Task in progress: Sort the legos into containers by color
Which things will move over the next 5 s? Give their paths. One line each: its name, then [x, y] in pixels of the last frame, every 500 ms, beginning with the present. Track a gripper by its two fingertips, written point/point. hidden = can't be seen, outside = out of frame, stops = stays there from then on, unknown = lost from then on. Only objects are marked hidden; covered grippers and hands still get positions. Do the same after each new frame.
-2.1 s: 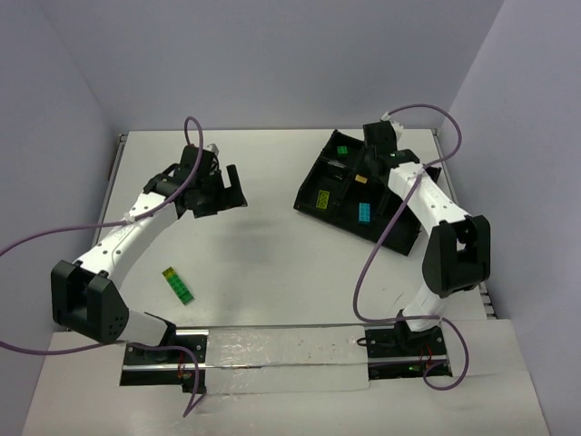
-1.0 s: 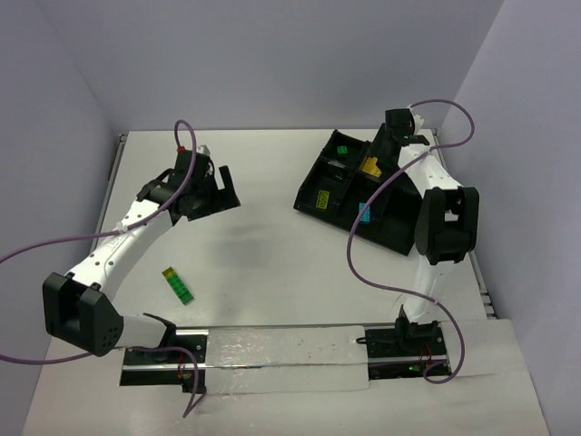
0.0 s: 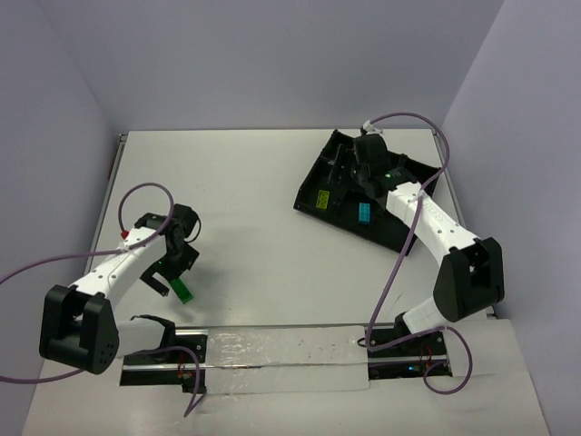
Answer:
small lime lego brick: hidden hidden hidden [269, 185] [271, 183] [273, 181] [273, 181] [273, 183] [285, 185] [317, 185] [335, 182]
long green lego plate: [178, 285] [184, 277] [200, 242] [242, 213] [263, 199] [265, 198] [265, 199] [265, 200] [261, 197] [254, 189] [251, 185]
small green lego brick: [185, 296] [192, 285] [206, 249] [245, 226] [264, 215] [266, 214] [266, 215] [265, 217] [262, 214] [257, 205] [255, 201]
robot's left gripper: [165, 293]/[186, 269] [181, 294]/[190, 283] [199, 249]/[208, 243] [254, 213]/[260, 210] [269, 208]/[272, 207] [271, 207]/[272, 205] [271, 208]/[272, 207] [271, 207]/[272, 207] [267, 206]/[269, 206] [259, 196]/[262, 195] [256, 195]/[260, 192]
robot's right gripper: [331, 177]/[353, 182] [333, 181]/[355, 186] [332, 181]/[354, 186] [311, 183]/[330, 185] [287, 174]/[293, 173] [274, 183]/[275, 181] [272, 182]/[271, 182] [271, 181]/[270, 181] [284, 187]/[284, 187] [307, 168]/[314, 171] [334, 179]/[344, 181]

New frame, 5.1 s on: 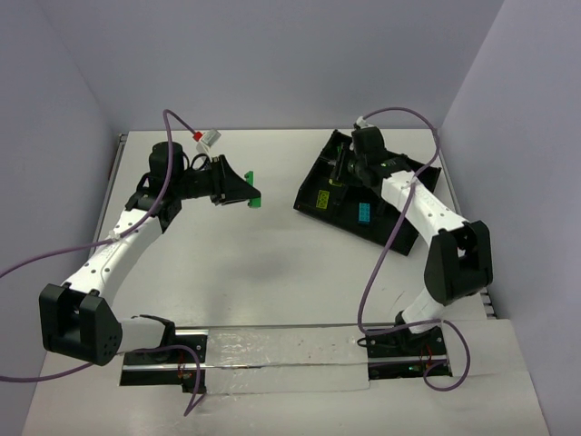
long green lego plate: [251, 185] [251, 185] [253, 185] [254, 181] [254, 175] [254, 173] [254, 175] [254, 179] [255, 183] [254, 183] [250, 181]
small green lego brick: [255, 201] [255, 201] [258, 201] [259, 197] [260, 192] [260, 191] [260, 193] [260, 195] [261, 198] [268, 200] [310, 162]
robot's left gripper: [256, 194]/[260, 192] [256, 194]/[260, 192] [259, 195]/[263, 193] [262, 190]/[265, 187] [262, 184]/[265, 182] [262, 183]/[265, 181] [262, 184]/[265, 182] [260, 186]/[267, 181] [260, 184]/[266, 181] [261, 183]/[264, 181] [255, 179]/[258, 177]
robot's right gripper: [333, 176]/[343, 178] [319, 175]/[340, 178] [301, 172]/[314, 171] [271, 197]/[275, 190] [260, 198]/[261, 196] [259, 196]/[258, 196] [259, 197]/[258, 197] [259, 200]/[257, 199] [260, 205]/[259, 206] [263, 205]/[262, 205] [301, 175]/[304, 177]

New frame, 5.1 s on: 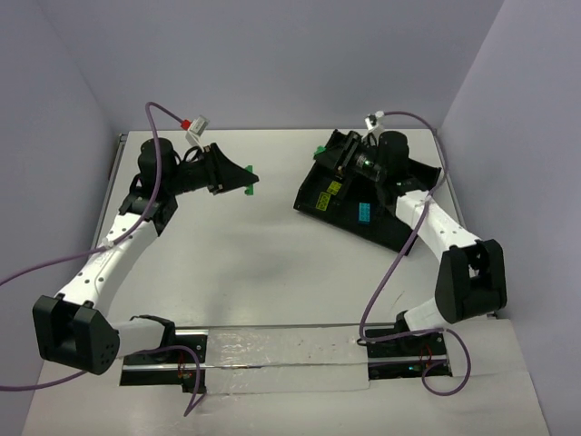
long green lego plate: [249, 180] [269, 158] [286, 144] [310, 131] [322, 148] [323, 135] [323, 135] [323, 136] [324, 137] [336, 131] [342, 145]
small green lego brick: [320, 153] hidden [347, 154] [347, 158] hidden hidden hidden hidden hidden [347, 158] [347, 158]
robot's left gripper: [254, 178]/[257, 176] [267, 153]/[273, 151] [288, 144]/[295, 141] [313, 131]/[318, 128] [326, 150]/[330, 146] [329, 137]/[329, 133] [329, 136]/[329, 133] [330, 138]/[330, 134] [330, 142]/[330, 133] [279, 126]/[292, 114] [246, 157]/[266, 146]
robot's right gripper: [315, 157]/[321, 161] [348, 145]/[357, 149] [339, 142]/[358, 150] [349, 152]/[370, 161] [328, 165]/[343, 168] [320, 155]/[328, 157] [315, 150]/[320, 153] [310, 147]/[312, 149] [310, 151]/[313, 152] [326, 137]/[333, 141] [336, 147]/[344, 151]

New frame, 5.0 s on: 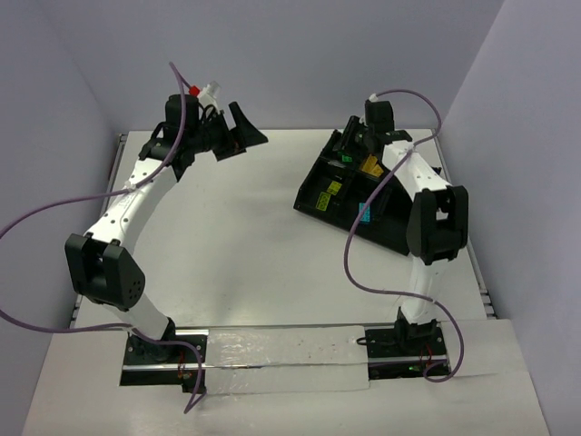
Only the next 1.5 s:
long green lego plate: [342, 145] [341, 145] [339, 158] [340, 160]
robot's left gripper: [246, 149]/[266, 139] [248, 166]/[268, 157] [243, 170]/[265, 161] [222, 149]/[247, 141]
robot's right gripper: [335, 149]/[344, 153] [335, 140]/[348, 145] [333, 139]/[356, 147] [373, 140]/[404, 150]

